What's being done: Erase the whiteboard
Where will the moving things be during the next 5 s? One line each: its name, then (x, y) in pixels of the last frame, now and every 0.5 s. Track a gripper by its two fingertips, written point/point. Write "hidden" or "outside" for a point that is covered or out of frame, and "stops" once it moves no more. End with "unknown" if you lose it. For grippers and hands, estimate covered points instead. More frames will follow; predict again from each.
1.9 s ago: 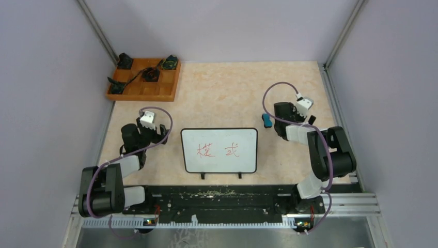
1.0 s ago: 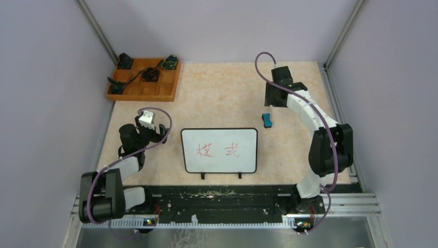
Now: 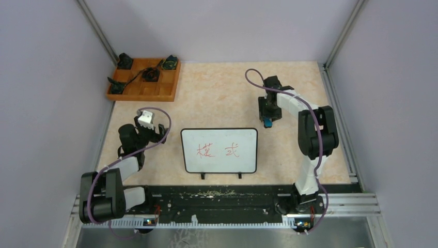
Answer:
robot's left gripper: (153, 123)/(168, 128) (153, 123)/(168, 128) (153, 123)/(168, 128) (152, 121)/(167, 126) (156, 117)/(164, 126) (168, 111)/(169, 119) (179, 123)/(179, 127) (180, 123)/(180, 128) (182, 126)/(182, 130) (186, 131)/(185, 135) (186, 130)/(185, 137)
robot's right gripper: (262, 121)/(271, 121) (264, 122)/(268, 122) (274, 118)/(275, 118) (271, 122)/(271, 122) (277, 131)/(278, 131) (275, 131)/(275, 131) stops

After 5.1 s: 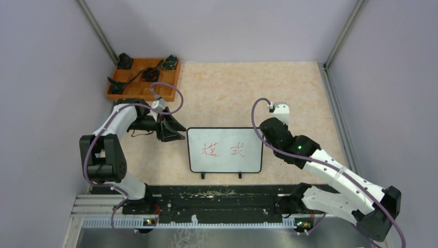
robot's left gripper: (186, 130)/(185, 137) (187, 130)/(186, 137) (188, 130)/(187, 137) (189, 131)/(188, 138) (191, 133)/(190, 138) (193, 136)/(192, 138) stops
robot's right gripper: (271, 133)/(272, 133) (269, 135)/(269, 134) (269, 134)/(269, 134) (267, 135)/(268, 134) (266, 135)/(267, 135) (265, 136)/(266, 135) (266, 134)/(266, 134) (277, 129)/(278, 130) (255, 136)/(255, 136) (241, 140)/(241, 140) (225, 143)/(226, 143)

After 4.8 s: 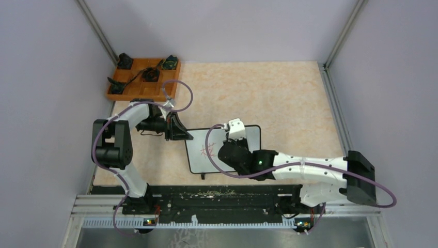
robot's right gripper: (233, 141)/(233, 141) (209, 146)/(209, 146) (195, 149)/(196, 149) (212, 146)/(213, 146) (222, 145)/(222, 145) (204, 149)/(204, 149) (228, 144)/(229, 144) (212, 148)/(213, 148) (196, 151)/(197, 151) (226, 153)/(227, 153) (209, 155)/(209, 155)

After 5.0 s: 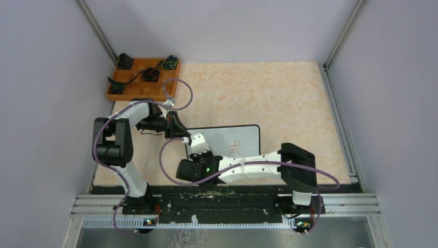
robot's right gripper: (208, 155)/(208, 155) (198, 156)/(198, 156) (224, 157)/(225, 157) (217, 155)/(218, 155) (231, 147)/(231, 147) (237, 142)/(238, 142) (228, 143)/(228, 143) (249, 140)/(249, 140) (232, 149)/(233, 149) (232, 151)/(233, 151) (253, 146)/(254, 146)

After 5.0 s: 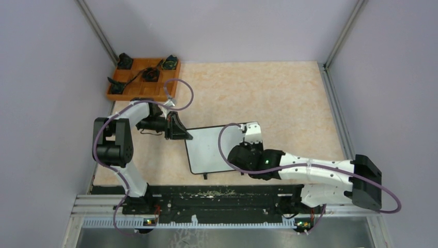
robot's right gripper: (252, 146)/(252, 146) (229, 152)/(230, 151) (246, 149)/(247, 149) (245, 150)/(245, 150) (228, 156)/(229, 156) (254, 147)/(255, 147) (272, 133)/(273, 133) (291, 112)/(292, 112) (285, 114)/(285, 114) (283, 117)/(283, 117) (280, 118)/(285, 120)

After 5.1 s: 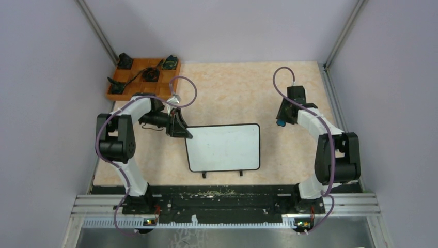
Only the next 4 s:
robot's left gripper: (194, 133)/(193, 136) (194, 132)/(192, 137) (194, 129)/(192, 134) (194, 122)/(192, 128) (191, 113)/(191, 120) (173, 102)/(177, 108) (157, 105)/(167, 109) (153, 118)/(166, 119) unknown

